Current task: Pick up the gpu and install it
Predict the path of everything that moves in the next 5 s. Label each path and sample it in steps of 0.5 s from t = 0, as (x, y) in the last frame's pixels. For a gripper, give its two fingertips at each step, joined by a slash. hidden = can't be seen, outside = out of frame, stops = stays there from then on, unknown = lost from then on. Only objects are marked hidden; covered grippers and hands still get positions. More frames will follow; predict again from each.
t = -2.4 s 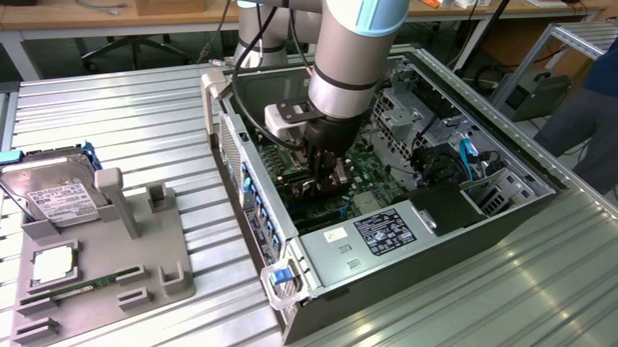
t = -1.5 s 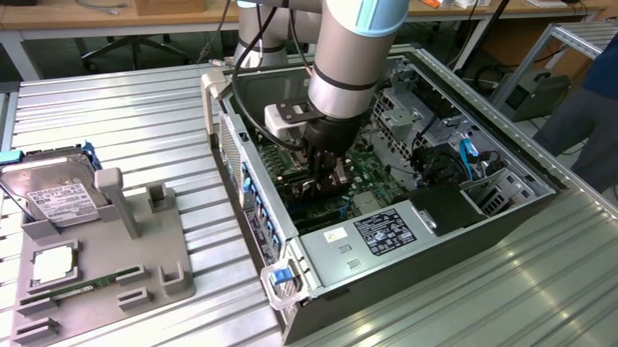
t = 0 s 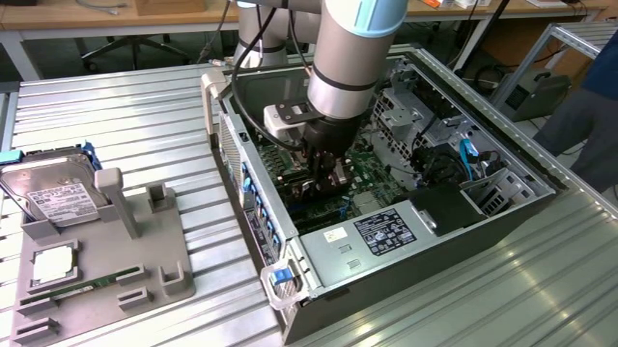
gripper: (310, 185)/(314, 193) (310, 185)/(314, 193) (310, 185)/(314, 193) (310, 185)/(314, 193) (310, 185)/(314, 194) (308, 181)/(316, 197) (308, 178)/(318, 198) (309, 171)/(320, 192) (311, 161)/(322, 182) (313, 153)/(325, 174) (316, 142)/(328, 163)

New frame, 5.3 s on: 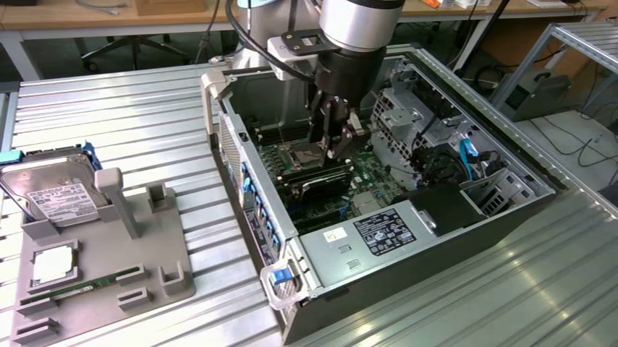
gripper: (316, 142)/(328, 163) (316, 142)/(328, 163) (316, 142)/(328, 163) (319, 149)/(324, 157) (321, 153)/(321, 153) (321, 155)/(321, 155) (319, 161)/(319, 161) (318, 167)/(318, 167) (316, 171)/(317, 172) stops

